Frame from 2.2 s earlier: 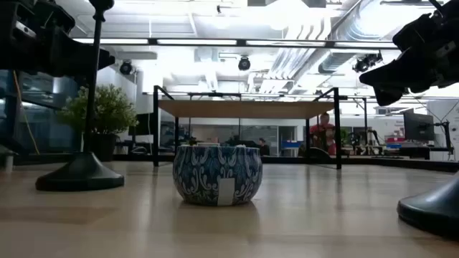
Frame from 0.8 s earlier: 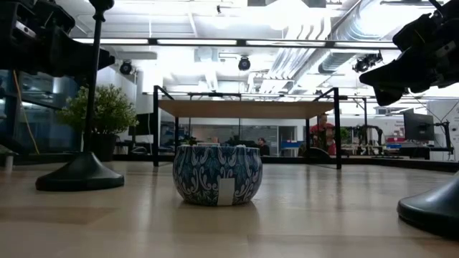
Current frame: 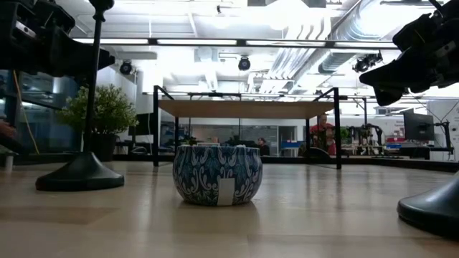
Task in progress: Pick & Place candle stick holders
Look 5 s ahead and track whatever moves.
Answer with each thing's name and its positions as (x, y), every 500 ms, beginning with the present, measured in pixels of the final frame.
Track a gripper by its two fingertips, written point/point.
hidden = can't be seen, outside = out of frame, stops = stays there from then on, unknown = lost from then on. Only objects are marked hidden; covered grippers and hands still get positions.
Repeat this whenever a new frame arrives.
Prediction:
robot's right gripper: (359, 81)/(359, 81) (359, 81)/(359, 81) (359, 81)/(359, 81) (359, 81)/(359, 81) (360, 81)/(360, 81) (382, 56)/(382, 56) (383, 26)/(383, 26) (447, 8)/(447, 8) outside outside outside

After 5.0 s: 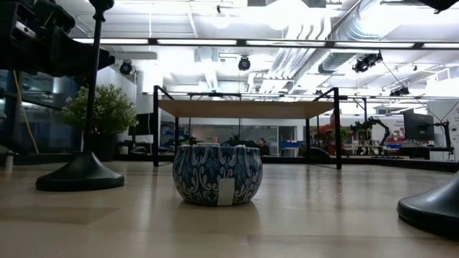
black candlestick holder: hidden hidden hidden hidden hidden hidden (452, 77) (435, 77) (404, 74) (325, 50) (298, 48)
robot's left gripper: (112, 61)/(108, 57) (112, 61)/(108, 58) (112, 61)/(108, 57) (112, 61)/(108, 57) (112, 61)/(108, 57) (112, 61)/(108, 57) (114, 60)/(109, 56) (115, 46)/(111, 40) (147, 9)/(146, 5) (210, 3)/outside outside
robot's right gripper: outside outside outside outside outside outside outside outside (405, 9)/(405, 9) outside outside

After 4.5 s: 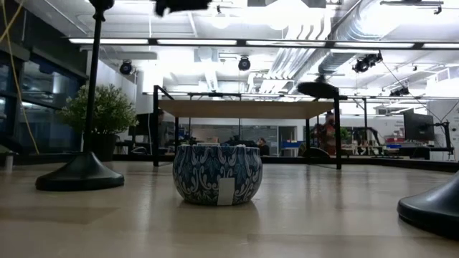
black candlestick holder: (325, 50) (298, 48) (271, 45) (245, 43) (245, 43) (247, 41) (246, 42) (233, 33) (220, 43) (208, 59) (194, 74)
robot's left gripper: (210, 3)/outside outside (272, 0)/outside (268, 8)/outside (270, 6)/(275, 1) (273, 4)/(273, 3) (272, 4)/(272, 4) outside (232, 17)/(232, 17) (210, 38)/(210, 38) (196, 55)/(197, 55)

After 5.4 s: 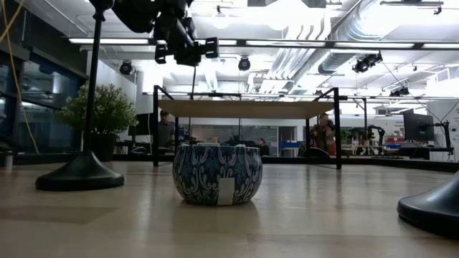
robot's left gripper: (197, 62)/(197, 62) (195, 64)/(195, 64) (194, 66)/(194, 66) (193, 75)/(195, 75) (191, 69)/(193, 69) (187, 61)/(198, 61) (174, 43)/(187, 44) (161, 17)/(170, 10) (150, 16)/(157, 4) (146, 19)/(151, 8) (146, 19)/(151, 8)
robot's right gripper: outside outside outside outside outside outside outside outside outside/(361, 6) outside/(400, 17) outside/(429, 0)

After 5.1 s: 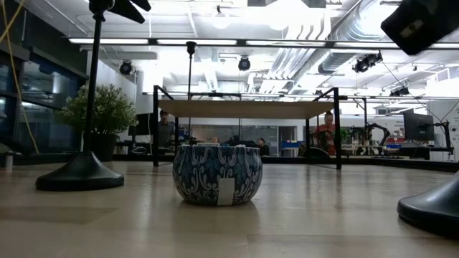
black candlestick holder: (437, 204) (437, 204) (437, 204) (437, 204) hidden hidden hidden (273, 10) (253, 6) (250, 11) (250, 14)
robot's left gripper: (146, 19)/(151, 8) (146, 19)/(151, 7) (146, 19)/(151, 7) (146, 19)/(151, 7) (146, 19)/(151, 7) (146, 18)/(151, 5) outside outside outside outside outside
robot's right gripper: outside/(446, 14) outside outside outside outside outside outside outside outside outside outside

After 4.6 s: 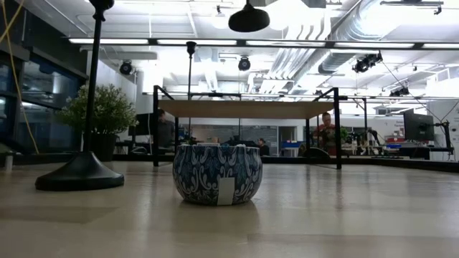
black candlestick holder: (249, 12) (250, 14) (250, 15) (244, 19) (229, 20) (219, 25) (221, 36) (221, 48) (213, 57) (213, 64) (216, 72)
robot's left gripper: outside outside outside outside outside outside (225, 22)/(225, 22) (219, 36)/(220, 36) (212, 39)/(212, 39) (211, 48)/(212, 48) (215, 58)/(215, 58)

